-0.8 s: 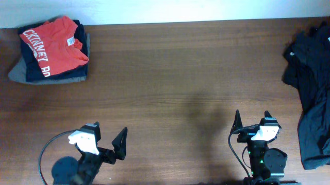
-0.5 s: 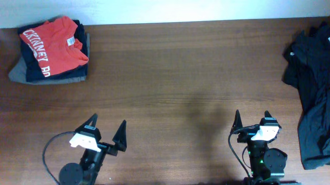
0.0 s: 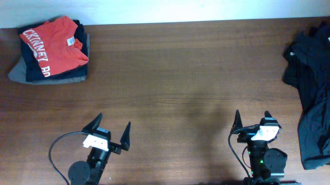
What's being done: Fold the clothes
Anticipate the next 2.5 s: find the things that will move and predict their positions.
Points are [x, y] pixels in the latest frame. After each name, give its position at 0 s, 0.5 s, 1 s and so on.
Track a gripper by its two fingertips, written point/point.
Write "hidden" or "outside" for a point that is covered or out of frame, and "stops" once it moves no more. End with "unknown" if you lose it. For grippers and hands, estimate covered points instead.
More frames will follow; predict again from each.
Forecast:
robot's left gripper: [101, 115]/[128, 122] [97, 116]/[124, 122] [92, 116]/[120, 121] stops

